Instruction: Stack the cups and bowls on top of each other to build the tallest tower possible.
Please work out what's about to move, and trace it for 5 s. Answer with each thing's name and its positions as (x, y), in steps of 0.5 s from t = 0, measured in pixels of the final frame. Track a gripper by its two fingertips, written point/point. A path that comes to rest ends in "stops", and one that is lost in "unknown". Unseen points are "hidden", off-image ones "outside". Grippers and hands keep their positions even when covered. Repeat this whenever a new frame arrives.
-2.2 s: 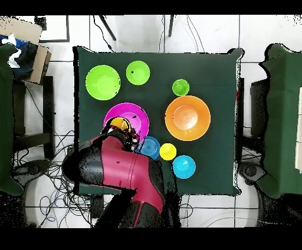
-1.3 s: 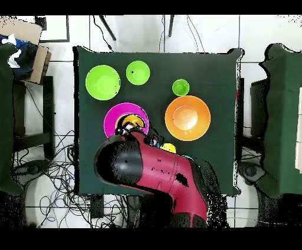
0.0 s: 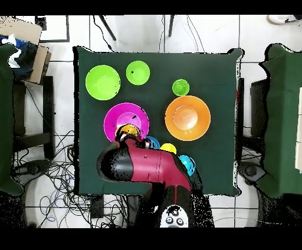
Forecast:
orange cup: (130, 134) (130, 138) (125, 141) (123, 141) (125, 141) (127, 140) (123, 139) (116, 137) (115, 135) (120, 134) (126, 133)
gripper: (139, 134)/(139, 134) (139, 139)/(139, 139) (133, 142)/(133, 142) (130, 142)/(130, 142) (134, 140)/(134, 140) (136, 139)/(136, 139) (133, 138)/(133, 138) (123, 136)/(123, 136) (123, 135)/(123, 135) (128, 134)/(128, 134) (134, 134)/(134, 134)

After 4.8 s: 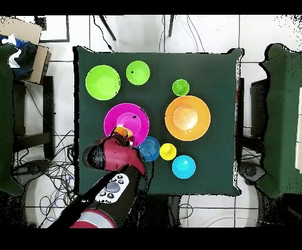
orange cup: (123, 134) (128, 131) (127, 128) (125, 123) (125, 117) stops
gripper: (131, 135)/(131, 135) (137, 132)/(137, 132) (136, 128)/(136, 128) (133, 123)/(133, 123) (133, 116)/(133, 116) stops

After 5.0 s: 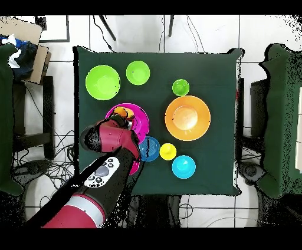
orange cup: (124, 115) (124, 115) (124, 115) (124, 115) (124, 115) (125, 115) (125, 115) (125, 115) (129, 119) (129, 122) (127, 126)
gripper: (132, 114)/(132, 114) (132, 115)/(132, 115) (132, 115)/(132, 115) (132, 115)/(132, 115) (132, 115)/(132, 115) (133, 115)/(133, 115) (133, 115)/(133, 115) (133, 115)/(133, 115) (132, 114)/(134, 115) (129, 113)/(137, 116) (130, 112)/(138, 115)

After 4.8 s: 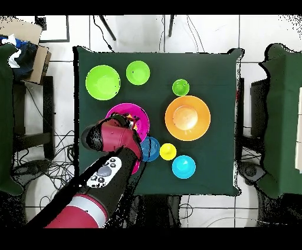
gripper: (130, 112)/(138, 116) (131, 111)/(139, 114) (130, 112)/(138, 115) (120, 126)/(128, 130) (106, 142)/(113, 148) (118, 135)/(124, 141) (121, 131)/(127, 138) (121, 130)/(128, 136) (124, 125)/(131, 132) (142, 122)/(149, 129) (153, 128)/(159, 135)

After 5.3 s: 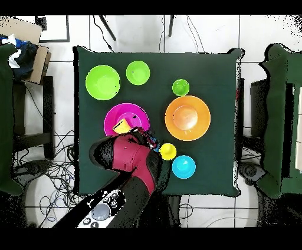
gripper: (153, 132)/(160, 139) (159, 130)/(166, 137) (163, 130)/(170, 137) (161, 131)/(168, 137) (162, 130)/(169, 137) (162, 135)/(170, 142) (164, 149)/(171, 156) (161, 153)/(168, 160) (159, 151)/(166, 158) (165, 145)/(173, 151) (173, 144)/(180, 150)

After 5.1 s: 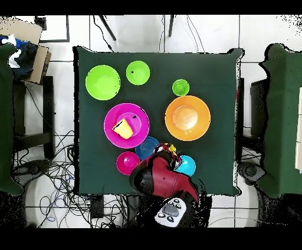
gripper: (172, 143)/(179, 149) (167, 136)/(175, 142) (167, 133)/(175, 138) (168, 132)/(176, 137) (164, 129)/(172, 135) (161, 127)/(168, 133) (164, 133)/(171, 139) (165, 136)/(172, 143) (164, 135)/(171, 141) (168, 130)/(175, 137) (166, 126)/(173, 132)

